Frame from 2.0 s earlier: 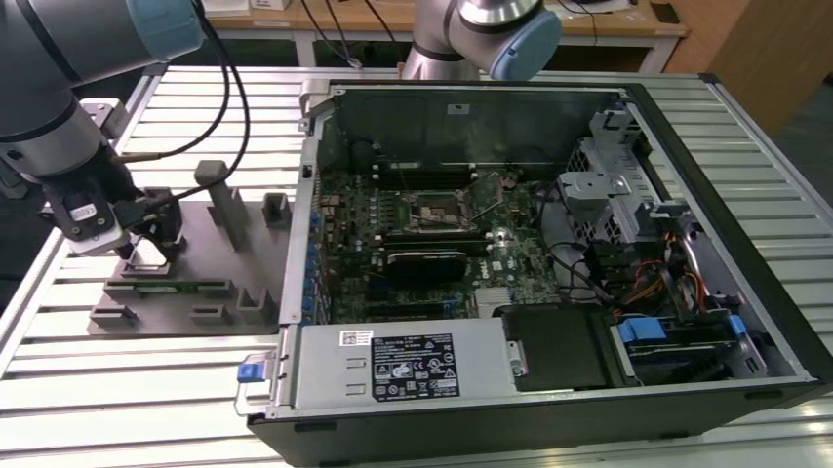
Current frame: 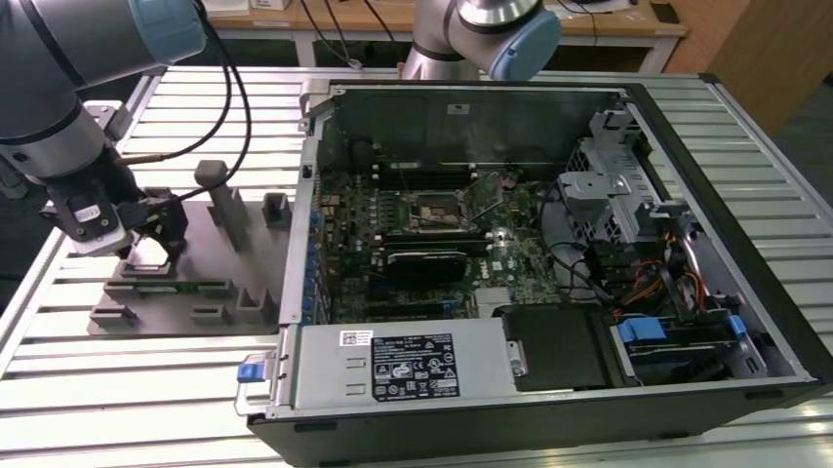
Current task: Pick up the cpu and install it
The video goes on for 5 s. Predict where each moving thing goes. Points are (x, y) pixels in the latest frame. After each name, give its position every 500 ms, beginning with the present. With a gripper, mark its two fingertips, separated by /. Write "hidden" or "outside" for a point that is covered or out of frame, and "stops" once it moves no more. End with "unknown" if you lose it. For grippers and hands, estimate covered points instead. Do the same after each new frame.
silver CPU: (150, 255) (149, 254) (149, 253) (148, 252) (141, 245) (137, 241) (133, 235) (126, 226) (116, 212) (107, 201) (100, 192)
gripper: (180, 256)/(133, 256) (178, 256)/(137, 256) (175, 257)/(140, 257) (174, 256)/(140, 256) (170, 249)/(134, 249) (167, 245)/(131, 245) (162, 238)/(126, 238) (159, 233)/(121, 233) (149, 219)/(111, 219) (142, 209)/(102, 208) (139, 204)/(98, 204)

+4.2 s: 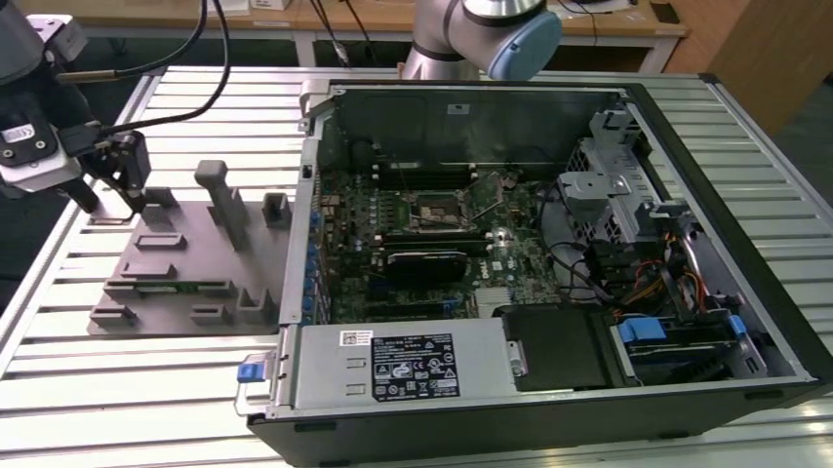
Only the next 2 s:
silver CPU: (112, 207) (104, 197) (97, 188) (89, 179) (85, 173)
gripper: (144, 212)/(104, 211) (141, 207)/(100, 207) (138, 203)/(97, 202) (132, 194)/(90, 194) (121, 178)/(77, 178)

